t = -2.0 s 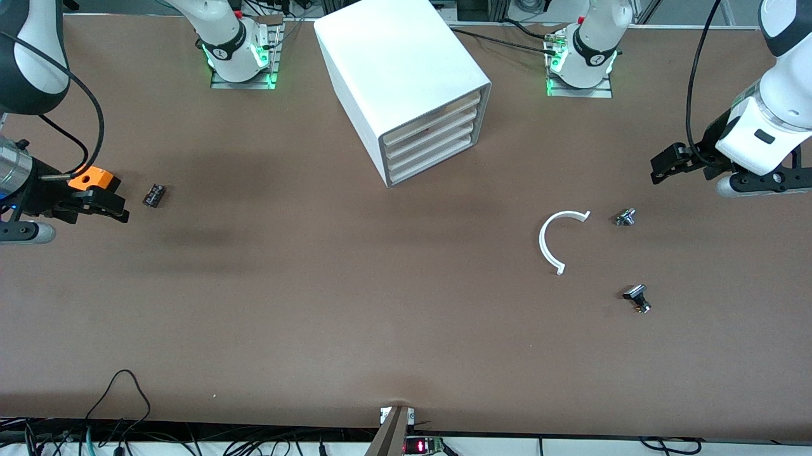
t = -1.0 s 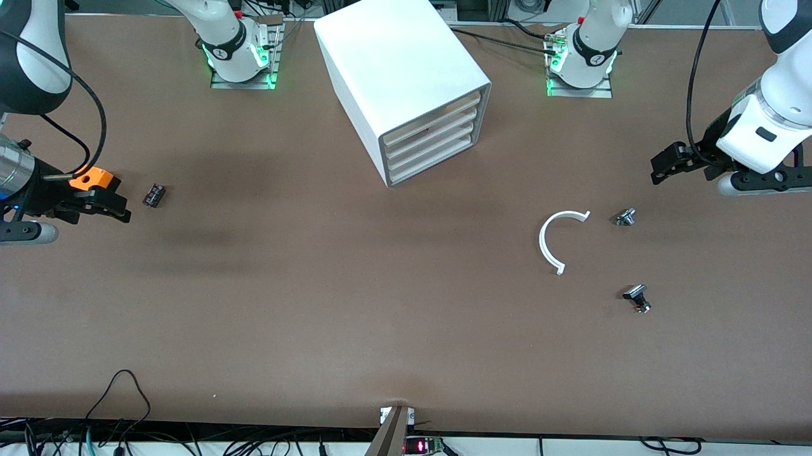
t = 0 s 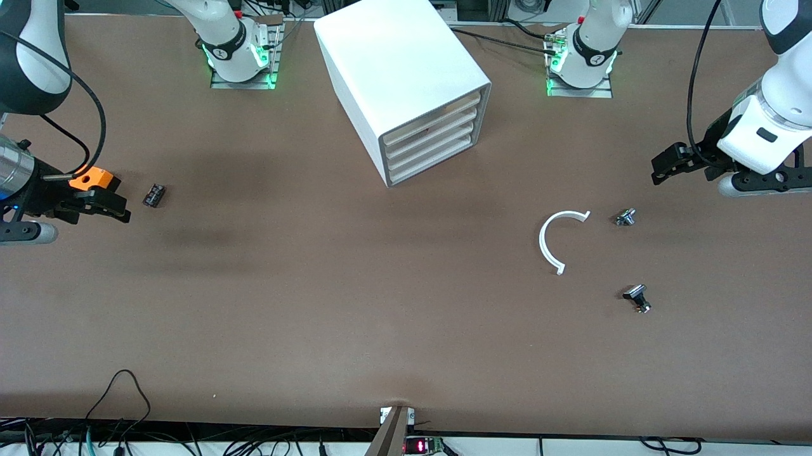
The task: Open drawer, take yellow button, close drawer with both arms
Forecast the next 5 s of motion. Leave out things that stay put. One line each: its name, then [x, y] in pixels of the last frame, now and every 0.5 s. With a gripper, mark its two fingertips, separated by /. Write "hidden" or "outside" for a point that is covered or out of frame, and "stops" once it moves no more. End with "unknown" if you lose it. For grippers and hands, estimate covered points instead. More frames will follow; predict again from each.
robot's left gripper: [656, 180]/[705, 176] [658, 180]/[706, 176] [658, 180]/[707, 176] [658, 180]/[707, 176] [658, 180]/[706, 176] [656, 180]/[705, 177] [642, 184]/[690, 182] [582, 181]/[620, 183] [522, 151]/[544, 160] [488, 125]/[499, 136] [463, 102]/[474, 115]
robot's right gripper: [79, 219]/[126, 218] [79, 219]/[126, 218] [78, 219]/[126, 218] [71, 219]/[120, 218] [67, 218]/[116, 218] [62, 215]/[112, 215] [69, 216]/[118, 215] [69, 219]/[118, 219] [60, 217]/[110, 217] stops

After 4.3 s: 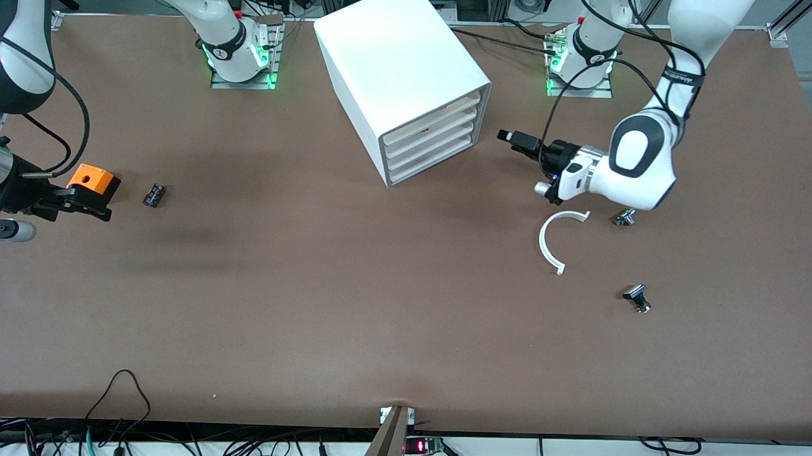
white top drawer: [411, 73] [411, 73] [411, 73] [412, 76] [434, 120] [446, 144] [450, 149] stops
yellow push button with black body: hidden hidden hidden hidden [452, 143] [465, 166] [469, 171] stops
robot's left gripper: [499, 134]/[511, 144] [470, 109]/[481, 122] [458, 98]/[467, 108] [453, 98]/[455, 100] [474, 137]/[476, 139] [489, 166]/[493, 169] [508, 194]/[523, 206] [580, 218]/[605, 234] [651, 201]/[690, 222] [680, 170]/[732, 180] [671, 168]/[722, 172]
robot's right gripper: [57, 216]/[107, 216] [58, 216]/[108, 216] [58, 216]/[108, 216] [59, 216]/[108, 216] [61, 215]/[110, 215] [104, 218]/[152, 213] [161, 221]/[208, 209] [247, 206]/[288, 184] [334, 211]/[354, 173] [403, 183]/[401, 143] [439, 169]/[431, 131]

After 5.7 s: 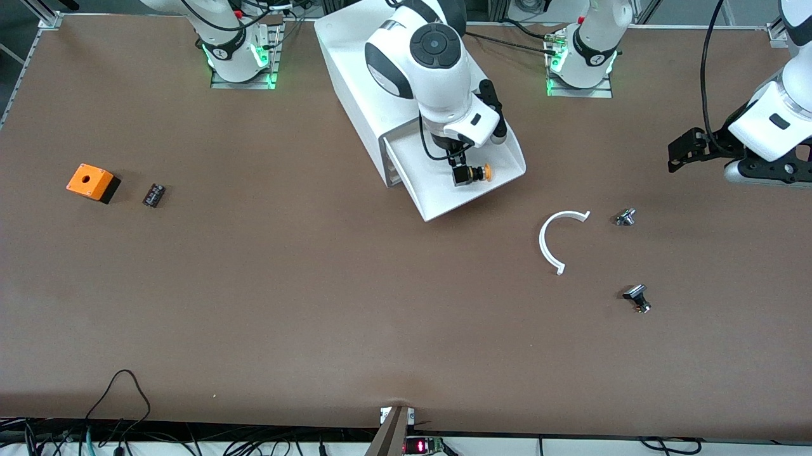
yellow push button with black body: [472, 174] [472, 174] [472, 174] [473, 171] [477, 165] [457, 169] [379, 211] [315, 236] [250, 244] [212, 240] [194, 229]
robot's left gripper: [672, 168]/[724, 172] [672, 168]/[724, 172] [673, 168]/[725, 172] [674, 168]/[726, 172] [674, 168]/[726, 172] [674, 168]/[726, 172] [674, 169]/[725, 173] [672, 176]/[723, 180] [653, 196]/[700, 200] [624, 214]/[665, 212] [558, 230]/[594, 217]
robot's right gripper: [460, 179]/[451, 144] [463, 186]/[455, 152] [468, 182]/[462, 156] [466, 181]/[463, 166] [470, 176]/[467, 163] [449, 178]/[450, 164] [371, 213]/[377, 198] [300, 236]/[310, 224] [229, 240]/[241, 232] [196, 223]/[208, 218] [178, 219]/[190, 214]

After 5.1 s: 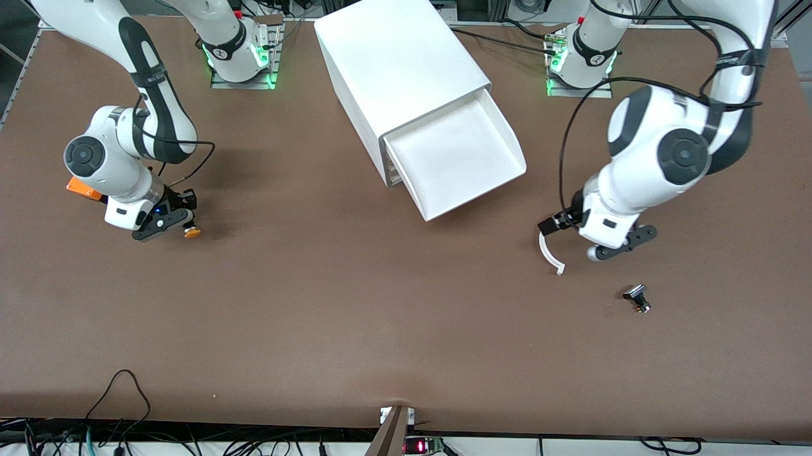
white top drawer: [452, 152] [442, 135] [433, 118] [421, 95] [415, 81] [412, 75] stops
robot's left gripper: [545, 230]/[579, 215] [503, 215]/[535, 197] [479, 190]/[511, 175] [442, 142]/[476, 132] [437, 131]/[471, 121] [490, 179]/[524, 169] [584, 200]/[624, 196] [657, 187]/[705, 186] [668, 190]/[718, 189] [682, 187]/[732, 186] [682, 187]/[733, 185]
robot's right gripper: [178, 220]/[190, 215] [182, 225]/[195, 219] [166, 230]/[198, 216] [154, 238]/[189, 223] [168, 226]/[207, 217] [157, 208]/[200, 200] [138, 216]/[186, 208] [134, 214]/[182, 212] [83, 199]/[133, 203] [37, 190]/[87, 192] [60, 192]/[109, 194]

